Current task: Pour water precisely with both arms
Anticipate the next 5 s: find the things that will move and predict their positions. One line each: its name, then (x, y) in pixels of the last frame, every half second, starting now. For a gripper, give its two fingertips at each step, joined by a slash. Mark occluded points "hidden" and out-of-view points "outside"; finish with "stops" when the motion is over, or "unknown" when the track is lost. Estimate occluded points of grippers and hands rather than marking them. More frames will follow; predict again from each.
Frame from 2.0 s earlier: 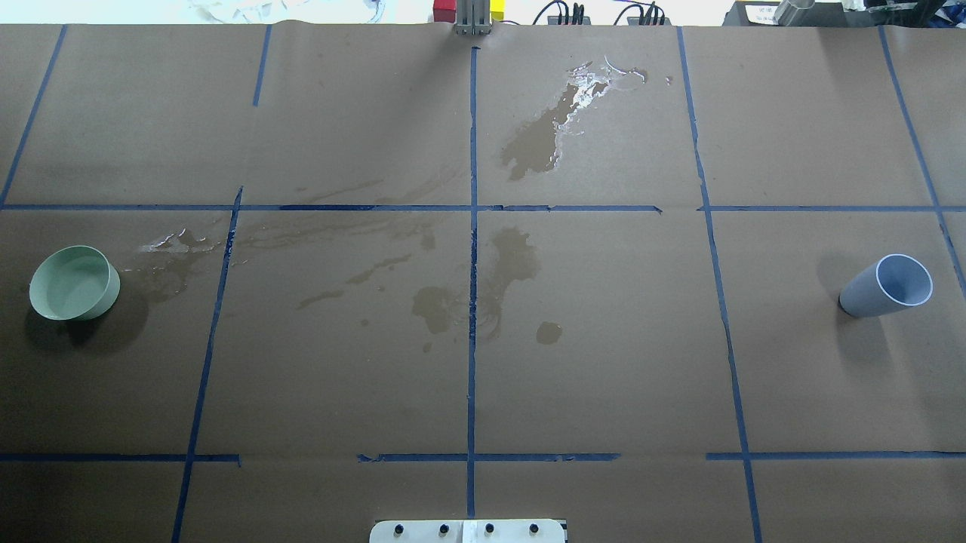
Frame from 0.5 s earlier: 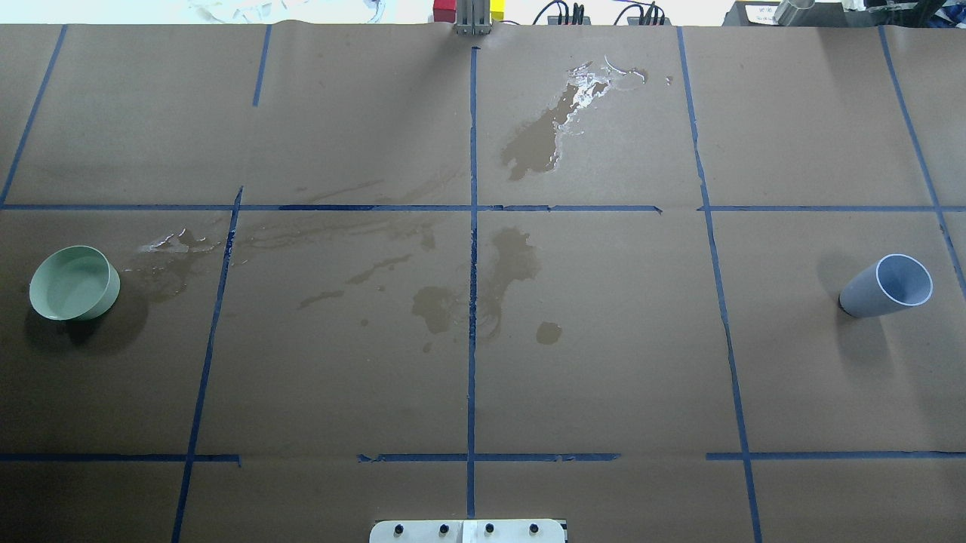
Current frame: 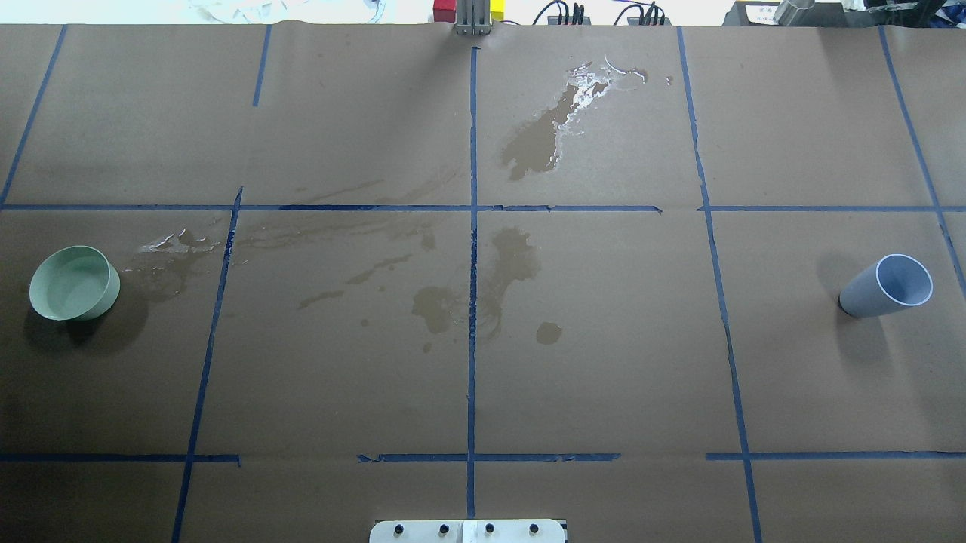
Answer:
light green bowl: (74, 284) (74, 284) (74, 284) (74, 284) (74, 284) (81, 281) (131, 272) (208, 267) (345, 270) (436, 277) (454, 286)
robot's left gripper: outside outside outside/(31, 269) (10, 286)/(63, 281) (20, 295)/(62, 292) (53, 288)/(57, 287) (82, 275)/(83, 275) (185, 277)/(187, 277) (316, 283)/(317, 283) (403, 289)/(405, 289) (435, 302)/(437, 302)

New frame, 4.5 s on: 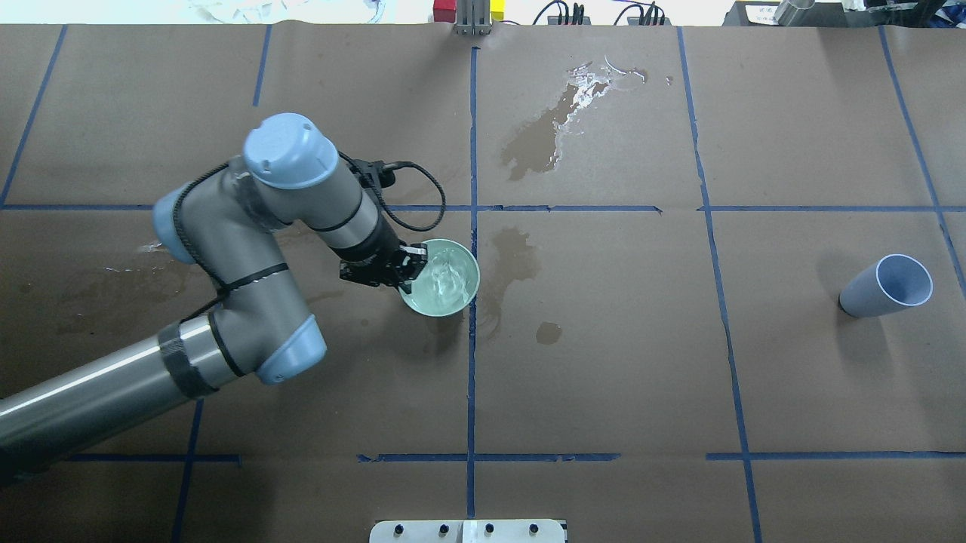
light green bowl: (439, 278) (454, 286) (469, 294) stops
robot's left gripper: (404, 289)/(406, 289) (436, 302)/(438, 302) (437, 307)/(446, 306) (422, 298)/(464, 291) (397, 279)/(452, 267) (352, 267)/(408, 252) (322, 261)/(378, 244) (287, 256)/(344, 238) (280, 255)/(336, 236) (272, 245)/(328, 226) (269, 241)/(325, 221)
robot's right gripper: outside outside outside outside outside (913, 306)/(959, 294) (888, 324)/(937, 314) (880, 322)/(932, 313) (861, 318)/(917, 309) (862, 310)/(918, 308) (857, 308)/(915, 306)

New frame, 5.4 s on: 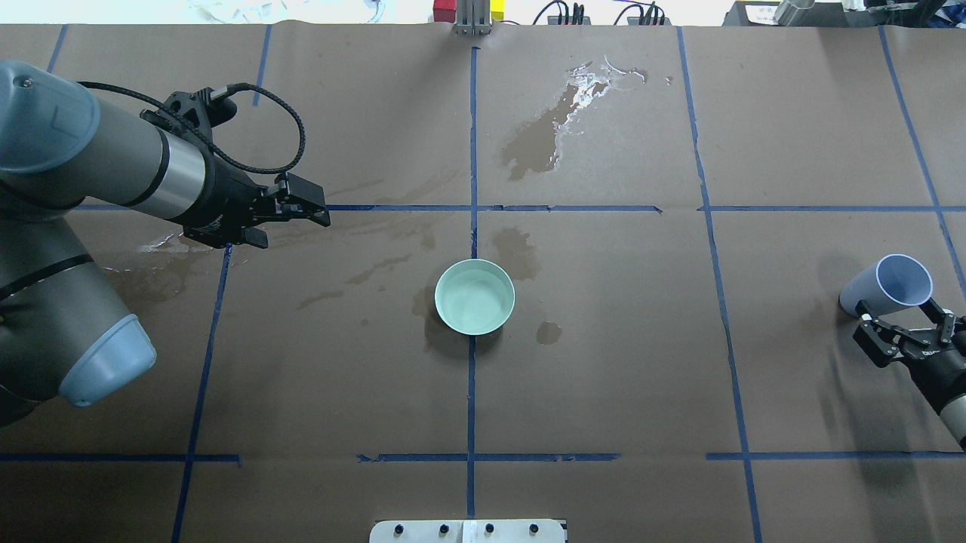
tall blue cup: (886, 285) (886, 285) (886, 285) (886, 285) (886, 285) (886, 285) (886, 285) (885, 283) (884, 280) (871, 271) (821, 258)
robot's left gripper: (269, 240)/(325, 220) (269, 239)/(326, 219) (265, 239)/(324, 219) (259, 241)/(319, 220) (258, 241)/(318, 219) (259, 240)/(319, 219) (258, 240)/(318, 218) (258, 239)/(318, 217) (256, 239)/(316, 217) (257, 243)/(318, 222) (284, 271)/(344, 255)
robot's right gripper: (853, 305)/(912, 303) (850, 303)/(908, 300) (842, 301)/(898, 299) (843, 301)/(899, 300) (845, 298)/(901, 297) (849, 290)/(906, 290) (847, 285)/(903, 285) (850, 279)/(907, 281) (848, 274)/(896, 275) (838, 264)/(889, 262) (788, 248)/(842, 241)

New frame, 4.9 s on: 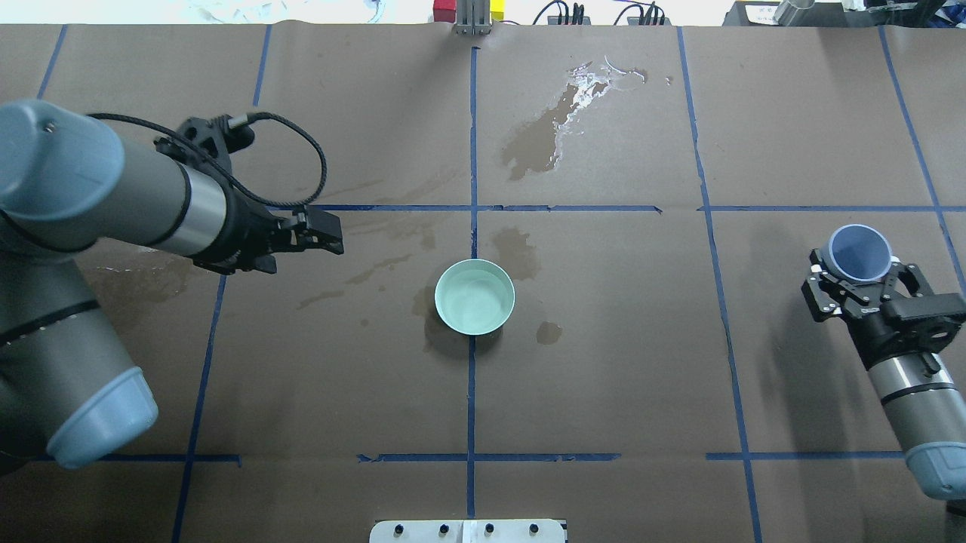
tall blue cup: (847, 259) (758, 255) (670, 250) (600, 253) (556, 258) (538, 260) (542, 264) stops
robot's left gripper: (276, 263)/(337, 246) (288, 277)/(348, 261) stops
robot's right gripper: (808, 253)/(862, 247) (726, 241)/(779, 231) (631, 240)/(683, 228) (568, 247)/(621, 233) (529, 254)/(580, 237) (510, 256)/(557, 236) (515, 265)/(554, 239) (519, 268)/(548, 239) (525, 269)/(545, 239) (526, 268)/(538, 237) (528, 267)/(532, 235)

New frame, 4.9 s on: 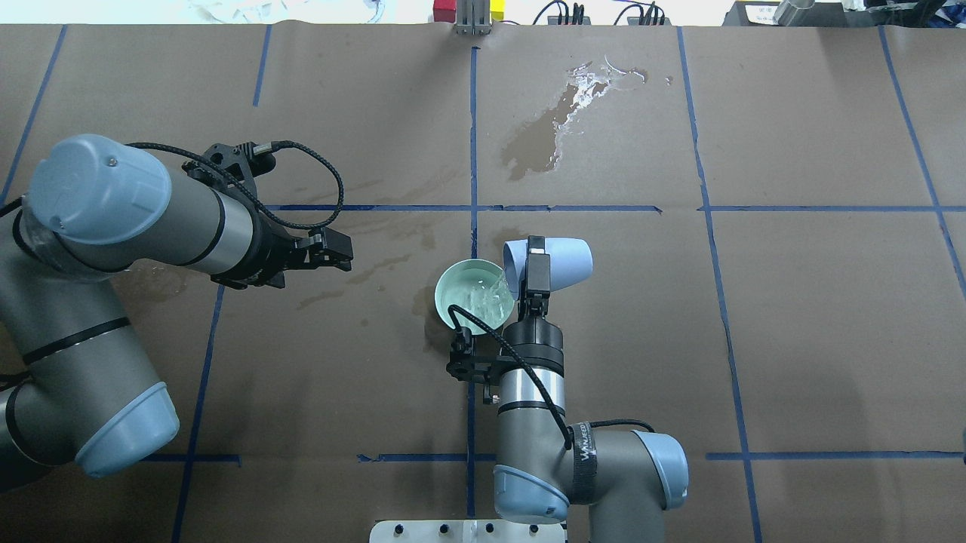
tall blue cup: (548, 264) (549, 262) (549, 259) (545, 260) (540, 261) (539, 265) (560, 267) (654, 264) (769, 257) (830, 258) (858, 265)
robot's right gripper: (528, 267)/(534, 236) (530, 266)/(529, 234) (536, 264)/(527, 233) (534, 262)/(523, 230) (518, 262)/(530, 230) (497, 264)/(536, 238) (531, 267)/(583, 250) (619, 260)/(673, 250) (735, 250)/(789, 245) (809, 249)/(862, 251) (842, 260)/(893, 264)

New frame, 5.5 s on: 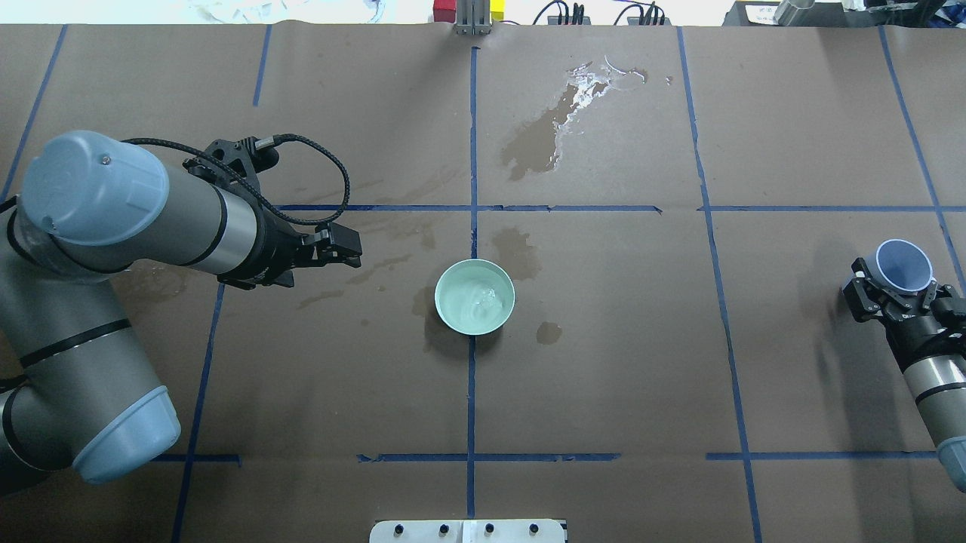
robot's left gripper: (294, 278)/(355, 260) (293, 278)/(354, 260) (293, 278)/(354, 260) (293, 278)/(353, 260) (292, 278)/(353, 260) (292, 278)/(353, 260) (295, 280)/(355, 262) (315, 297)/(376, 280) (346, 299)/(406, 283) (370, 300)/(426, 286) (392, 303)/(441, 291)
robot's right gripper: (853, 264)/(902, 268) (846, 260)/(895, 264) (840, 259)/(889, 264) (842, 261)/(891, 265) (841, 262)/(897, 267) (846, 257)/(903, 262) (864, 252)/(924, 255) (873, 234)/(933, 237) (888, 213)/(950, 213) (926, 196)/outside outside

